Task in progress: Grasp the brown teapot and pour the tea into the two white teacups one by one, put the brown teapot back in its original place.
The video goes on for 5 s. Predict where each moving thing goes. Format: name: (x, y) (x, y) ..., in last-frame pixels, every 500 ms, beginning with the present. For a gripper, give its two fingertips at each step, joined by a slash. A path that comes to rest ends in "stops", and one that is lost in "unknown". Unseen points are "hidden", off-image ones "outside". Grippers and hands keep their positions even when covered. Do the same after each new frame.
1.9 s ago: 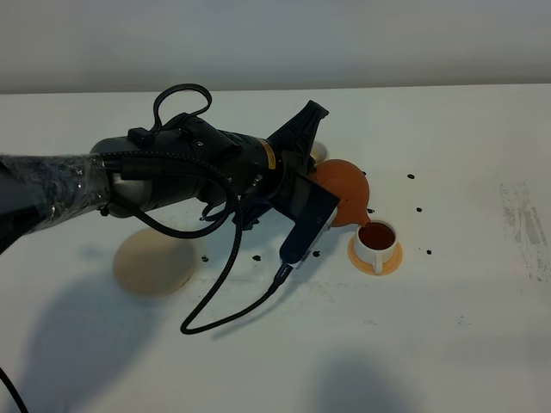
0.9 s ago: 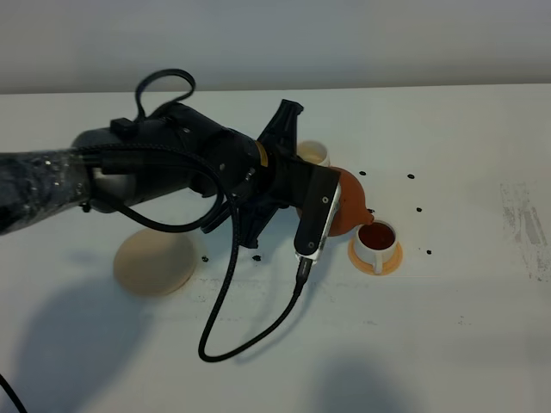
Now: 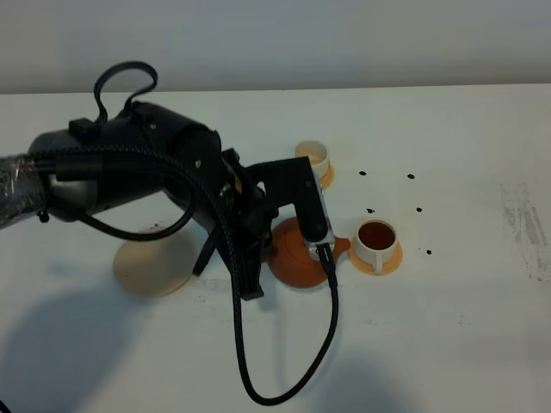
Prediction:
brown teapot: (303, 252) (302, 264) (298, 271) (276, 220) (250, 169) (239, 145) (249, 132) (251, 130) (263, 140) (266, 133) (268, 127)
black robot gripper: (269, 260)/(266, 250) (272, 276)/(267, 267) (267, 284)/(263, 274) (248, 232)/(243, 223) (223, 180)/(219, 172) (214, 155)/(210, 147) (223, 140)/(220, 131) (224, 135)/(222, 127) (236, 144)/(235, 135) (238, 134)/(239, 126) (241, 126)/(242, 117)

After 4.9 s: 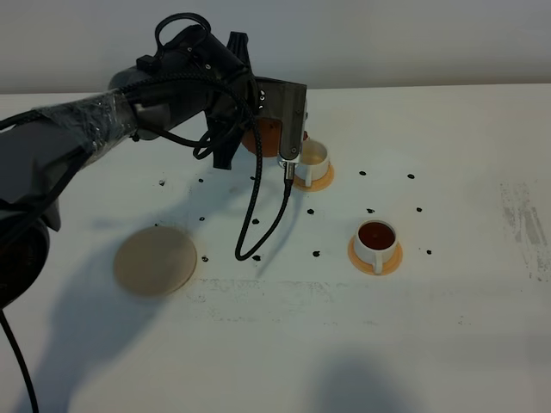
brown teapot: (268, 128) (268, 124) (270, 130) (269, 131) (269, 130) (270, 126) (273, 122) (276, 113) stops
black robot gripper: (240, 127)/(242, 119) (242, 121)/(244, 112) (244, 125)/(247, 116) (244, 124)/(247, 115) (243, 123)/(246, 114) (245, 119)/(248, 110) (248, 114)/(253, 106) (251, 103)/(257, 95) (253, 98)/(258, 90) stops

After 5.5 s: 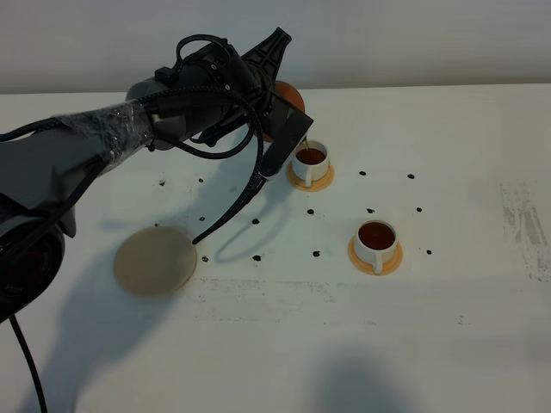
brown teapot: (278, 111) (277, 112) (277, 112) (278, 113) (278, 120) (266, 131) (258, 144) (250, 158) (245, 134) (208, 167) (170, 211)
black robot gripper: (257, 96)/(263, 89) (257, 96)/(264, 90) (257, 96)/(264, 90) (257, 100)/(263, 93) (252, 114)/(256, 106) (240, 136)/(238, 128) (235, 155)/(230, 148) (231, 175)/(222, 169) (224, 154)/(216, 148) (185, 192)/(176, 185) (150, 241)/(140, 235)

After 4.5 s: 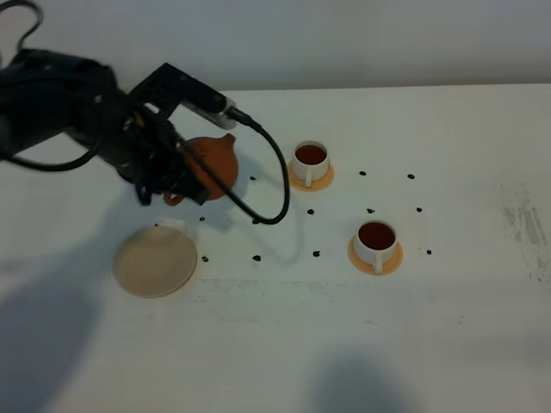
brown teapot: (207, 169) (168, 213) (140, 248) (142, 260) stops
black robot gripper: (183, 194)/(174, 187) (149, 243)/(138, 237) (125, 283)/(113, 276) (125, 295)/(113, 288) (123, 290)/(109, 280) (106, 280)/(86, 255) (29, 277)/(2, 251) outside outside outside outside

